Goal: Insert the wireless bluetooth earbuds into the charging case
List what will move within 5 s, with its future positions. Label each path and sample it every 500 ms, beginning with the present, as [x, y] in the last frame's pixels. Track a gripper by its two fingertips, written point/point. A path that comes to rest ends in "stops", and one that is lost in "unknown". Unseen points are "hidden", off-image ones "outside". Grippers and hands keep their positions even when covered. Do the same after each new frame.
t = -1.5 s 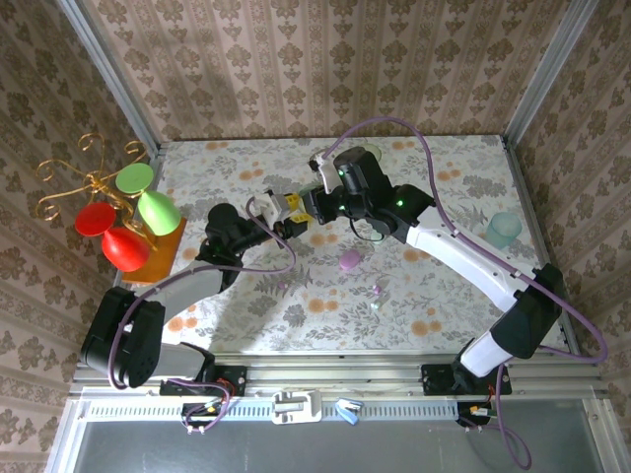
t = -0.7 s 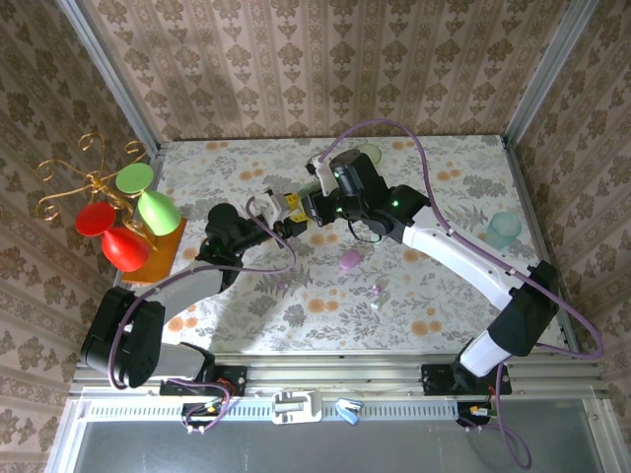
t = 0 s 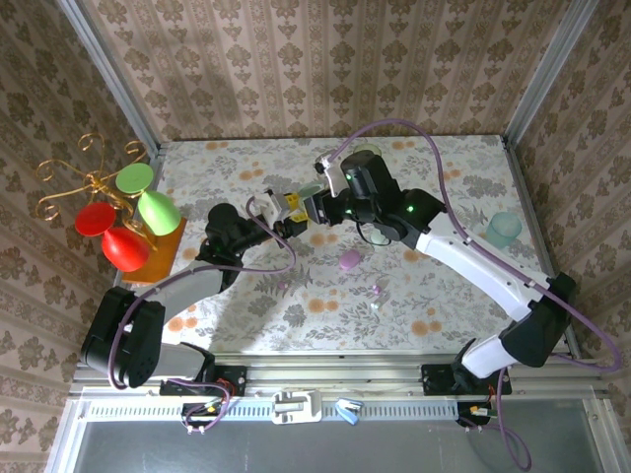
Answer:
mint green charging case: [312, 199] [312, 201] [312, 203] [312, 204] [312, 203] [310, 201] [317, 201] [336, 205] [356, 209] [358, 211] [361, 214]
robot's left gripper: [307, 201]/[313, 211] [307, 200]/[313, 210] [308, 202]/[314, 213] [310, 207]/[315, 218] [309, 206]/[314, 216] [307, 198]/[313, 209] [307, 197]/[313, 208] [302, 190]/[321, 224] [309, 217]/[327, 250] stops
robot's right gripper: [307, 203]/[318, 197] [306, 204]/[312, 201] [316, 198]/[326, 194] [317, 180]/[326, 177] [321, 204]/[334, 201] [317, 199]/[328, 208] [311, 197]/[312, 203] [333, 195]/[335, 199] [356, 206]/[361, 208] [354, 208]/[359, 210] [362, 205]/[383, 209]

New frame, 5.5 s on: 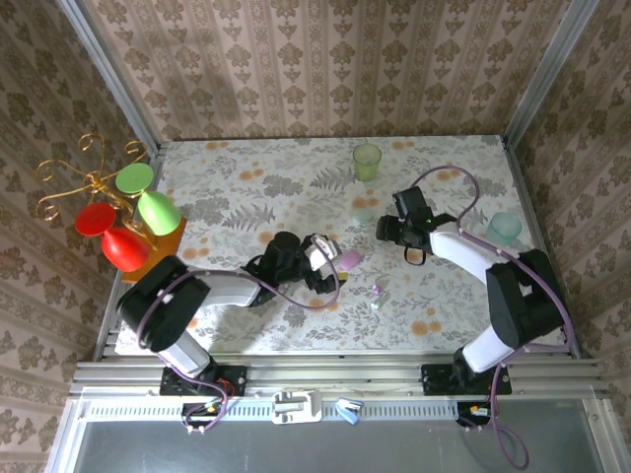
purple charging case: [349, 260] [349, 260] [349, 260] [349, 260] [345, 264] hidden hidden hidden [343, 254] [338, 257] [333, 260]
robot's left gripper: [331, 244]/[345, 272] [352, 252]/[364, 276] [349, 251]/[361, 276] [317, 248]/[335, 276] [309, 252]/[328, 279] [299, 247]/[321, 272] [298, 246]/[320, 272] [298, 248]/[320, 273] [298, 247]/[319, 272] [318, 242]/[329, 273] [328, 255]/[329, 281]
robot's right gripper: [384, 229]/[407, 234] [392, 240]/[414, 245] [389, 237]/[412, 243] [352, 259]/[374, 264] [335, 252]/[351, 255] [330, 257]/[348, 255] [332, 265]/[350, 262] [338, 266]/[349, 264] [344, 264]/[353, 260] [347, 266]/[353, 257] [340, 270]/[343, 261]

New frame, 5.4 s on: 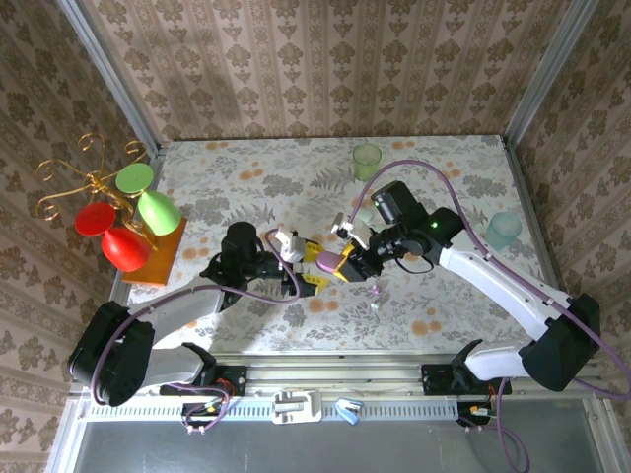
purple charging case: [329, 262] [329, 262] [330, 262] [330, 262] [330, 261] [331, 258] [332, 256] [324, 236] [320, 230] stops
robot's left gripper: [329, 258]/[328, 281] [329, 258]/[329, 277] [330, 260]/[329, 275] [330, 262]/[329, 274] [330, 262]/[329, 273] [330, 262]/[330, 273] [330, 260]/[330, 271] [322, 242]/[324, 252] [317, 230]/[321, 240] stops
robot's right gripper: [337, 272]/[339, 264] [336, 273]/[339, 264] [336, 273]/[339, 265] [335, 275]/[339, 262] [338, 266]/[344, 252] [340, 259]/[346, 247] [340, 256]/[345, 244] [352, 255]/[367, 234] [384, 257]/[405, 259] [375, 280]/[389, 284] [367, 289]/[380, 293]

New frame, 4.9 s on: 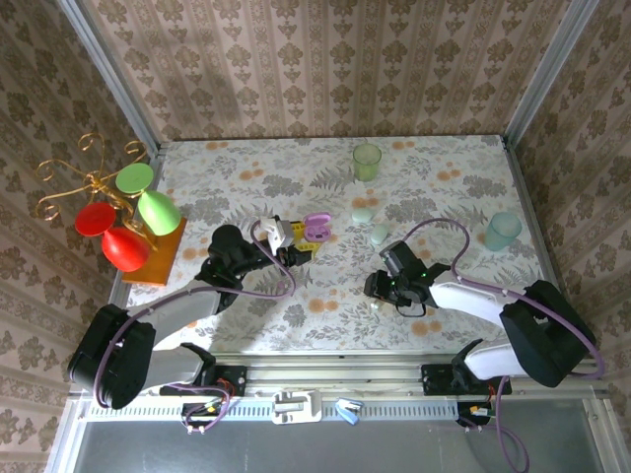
purple charging case: [317, 228] [317, 228] [312, 225] [307, 223] [303, 221] [303, 221] [302, 221] [302, 220] [304, 221] stops
robot's left gripper: [314, 231]/[319, 242] [314, 231]/[319, 242] [313, 230]/[318, 240] [306, 225]/[311, 236] stops
robot's right gripper: [368, 289]/[381, 294] [360, 289]/[373, 293] [352, 283]/[365, 286] [363, 281]/[375, 277] [364, 290]/[371, 285] [366, 287]/[372, 282] [367, 288]/[372, 283] [368, 289]/[372, 283] [370, 277]/[375, 274] [373, 270]/[376, 270] [363, 260]/[365, 262]

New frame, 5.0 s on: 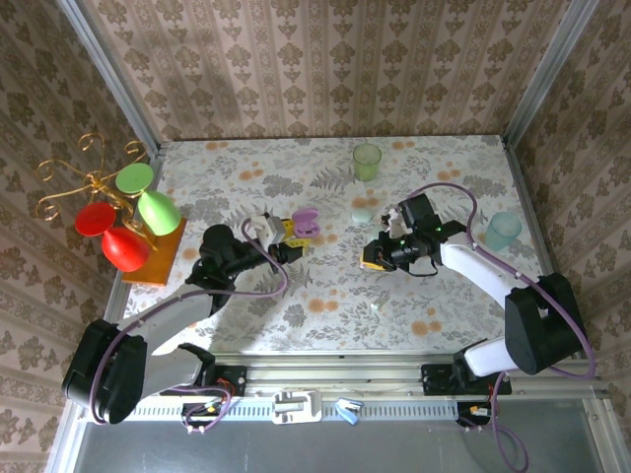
purple charging case: [306, 224] [313, 231] [319, 237] [321, 237] [321, 237] [321, 237] [320, 235] [315, 233] [305, 222] [281, 197] [273, 191]
purple earbud: [362, 266] [350, 250] [331, 239] [327, 243] [325, 243] [326, 243] [326, 241] [321, 238] [311, 227] [289, 202] [281, 196]
robot's left gripper: [304, 228]/[309, 238] [310, 235]/[314, 246] [317, 239]/[319, 251] [318, 240]/[320, 252] [318, 241]/[321, 253] [319, 241]/[321, 252] [318, 237]/[320, 249] [315, 235]/[317, 248] [305, 224]/[309, 236] [278, 199]/[286, 209] [272, 197]/[280, 206]
robot's right gripper: [362, 260]/[365, 262] [350, 245]/[353, 246] [332, 237]/[334, 236] [330, 243]/[333, 241] [328, 244]/[331, 242] [327, 243]/[334, 240] [349, 242]/[360, 235] [330, 259]/[344, 259] [291, 274]/[304, 270] [273, 282]/[284, 275] [275, 286]/[283, 280]

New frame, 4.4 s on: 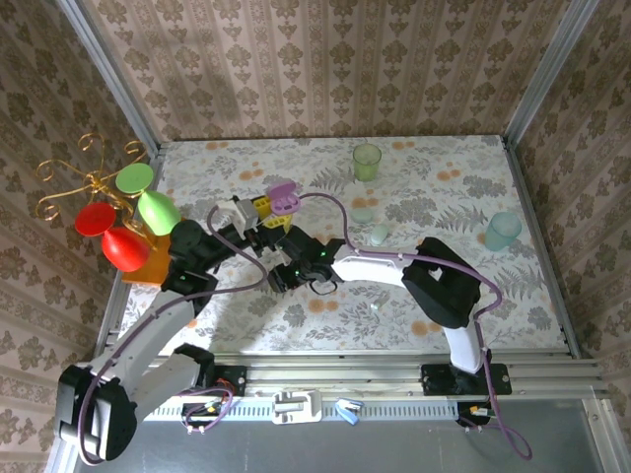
purple charging case: [283, 198] [275, 192] [274, 191] [276, 191] [277, 191] [277, 191] [277, 191] [277, 191] [275, 190] [272, 189] [270, 188]
purple earbud: [291, 203] [283, 197] [282, 196] [284, 197] [285, 197] [285, 197] [285, 197] [285, 197] [283, 196] [281, 194] [279, 193]
robot's left gripper: [283, 203]/[290, 213] [272, 196]/[280, 206] [272, 197]/[280, 206] [273, 197]/[282, 206] [276, 196]/[284, 206] [276, 196]/[285, 205] [276, 196]/[285, 205] [276, 196]/[284, 205] [276, 196]/[285, 205] [270, 194]/[279, 203] [269, 194]/[278, 203]
robot's right gripper: [274, 282]/[287, 275] [272, 285]/[281, 279] [280, 284]/[285, 280] [292, 280]/[297, 276] [335, 267]/[340, 265] [343, 262]/[354, 257] [339, 269]/[352, 261] [336, 275]/[351, 266] [335, 282]/[350, 274] [332, 274]/[343, 266] [332, 276]/[339, 269]

